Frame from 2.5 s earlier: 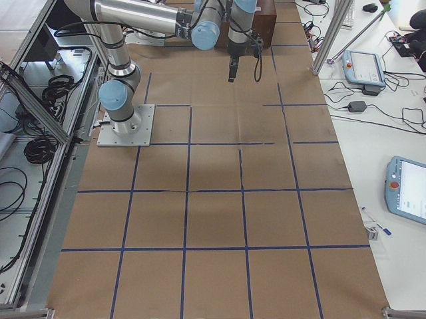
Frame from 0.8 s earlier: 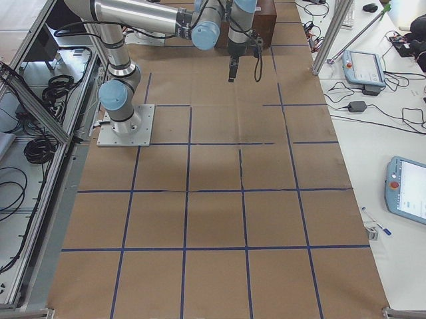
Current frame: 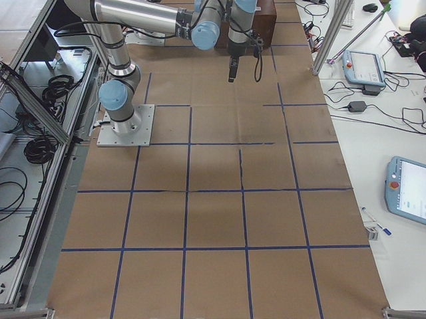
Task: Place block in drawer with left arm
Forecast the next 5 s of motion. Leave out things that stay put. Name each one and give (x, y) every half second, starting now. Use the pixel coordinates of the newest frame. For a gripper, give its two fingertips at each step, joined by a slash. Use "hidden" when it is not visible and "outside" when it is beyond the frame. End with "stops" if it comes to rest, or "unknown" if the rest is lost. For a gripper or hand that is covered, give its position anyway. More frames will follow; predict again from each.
robot's left gripper: outside outside outside outside outside outside outside/(236, 3) stops

